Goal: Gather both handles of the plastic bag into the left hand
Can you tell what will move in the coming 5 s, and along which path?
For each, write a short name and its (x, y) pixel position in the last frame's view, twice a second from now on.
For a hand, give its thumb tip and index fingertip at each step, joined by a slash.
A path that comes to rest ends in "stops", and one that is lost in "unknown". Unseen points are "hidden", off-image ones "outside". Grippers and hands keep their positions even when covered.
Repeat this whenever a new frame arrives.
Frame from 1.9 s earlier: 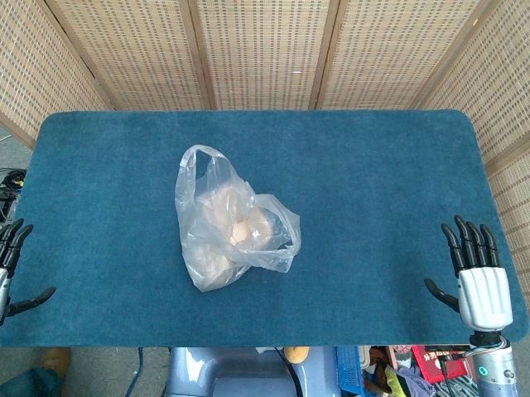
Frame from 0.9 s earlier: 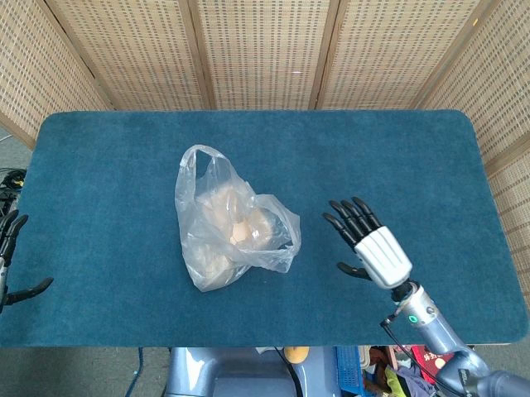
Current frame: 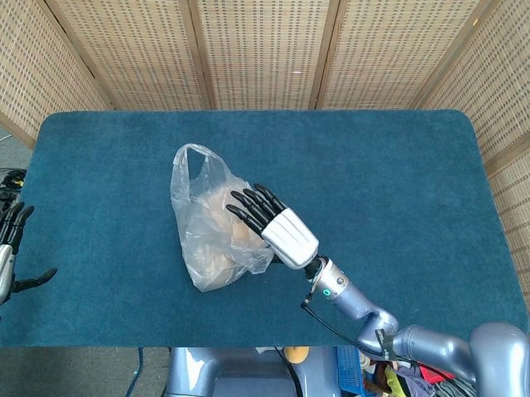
clear plastic bag with contents: (221, 223) (216, 223) (219, 222) (223, 220) (226, 217) (227, 216) (231, 217) (236, 218) stops
right robot hand: (258, 259)/(226, 206) (253, 245)/(241, 222) (266, 229)/(254, 205) (282, 211)/(280, 186) (297, 197)/(300, 170) (296, 192)/(331, 125) (301, 183)/(344, 113) (292, 189)/(334, 120) (270, 200)/(307, 126) (265, 184)/(309, 117) (272, 176)/(319, 108)

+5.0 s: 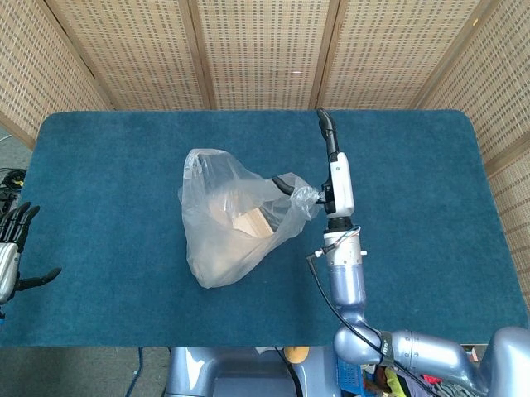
clear plastic bag with contents: (238, 217) (238, 218) (237, 217) (235, 217) (235, 218) (237, 221) (238, 221) (238, 222) (238, 223) (240, 226) (237, 229)
left robot hand: (61, 268)/(40, 206) (90, 263)/(75, 195) (127, 243)/(130, 171) (147, 217)/(169, 156) (176, 212)/(199, 156) (187, 224)/(219, 170) (190, 251)/(222, 189) (190, 253)/(233, 184) (196, 256)/(234, 193) (217, 252)/(258, 204) (217, 258)/(260, 207)
right robot hand: (272, 176)/(319, 108) (277, 185)/(320, 112) (279, 187)/(320, 110) (278, 190)/(319, 111) (277, 190)/(318, 111) (276, 192)/(316, 112) (281, 187)/(323, 107) (278, 189)/(319, 108) (278, 189)/(320, 108) (277, 191)/(318, 109) (267, 202)/(305, 115)

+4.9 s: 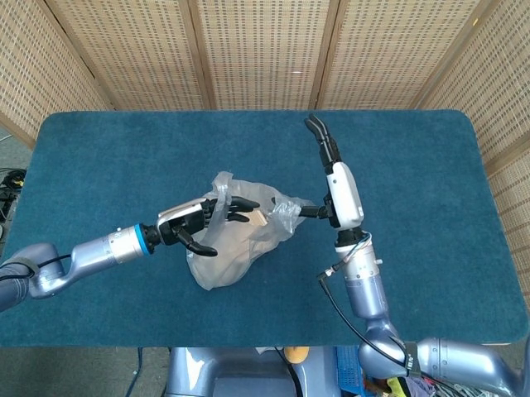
clear plastic bag with contents: (238, 228) (234, 231) (233, 232) (233, 232) (232, 232) (231, 233) stops
left robot hand: (218, 253)/(260, 204) (212, 278)/(259, 219) (226, 282)/(265, 219) (228, 288)/(265, 218) (233, 294)/(273, 218) (245, 303)/(285, 222) (259, 299)/(292, 220) (272, 292)/(300, 213) (277, 283)/(305, 204) (278, 280)/(309, 200) (277, 278)/(303, 195)
right robot hand: (272, 198)/(311, 114) (251, 214)/(282, 119) (239, 217)/(267, 118) (239, 218)/(268, 118) (238, 221)/(266, 122) (233, 226)/(258, 125) (229, 229)/(252, 125) (223, 234)/(239, 132) (219, 243)/(230, 145) (218, 252)/(227, 154) (221, 250)/(235, 147)

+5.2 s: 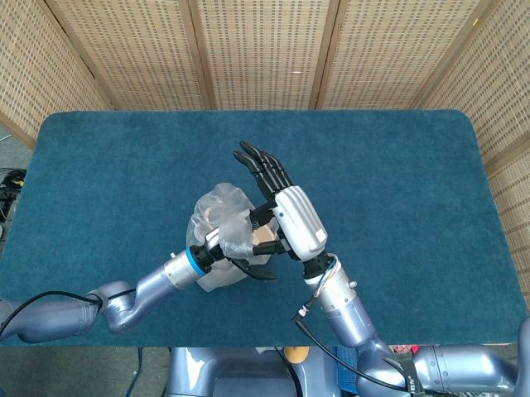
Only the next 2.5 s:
clear plastic bag with contents: (229, 236) (232, 234) (234, 233) (233, 233) (227, 233) (214, 231)
left robot hand: (277, 277)/(298, 192) (274, 268)/(297, 180) (272, 263)/(294, 175) (265, 256)/(284, 162) (247, 241)/(262, 161) (218, 213)/(228, 181)
right robot hand: (224, 246)/(240, 141) (253, 236)/(260, 154) (303, 222)/(328, 140) (371, 220)/(405, 144) (403, 240)/(425, 177) (397, 264)/(414, 205)

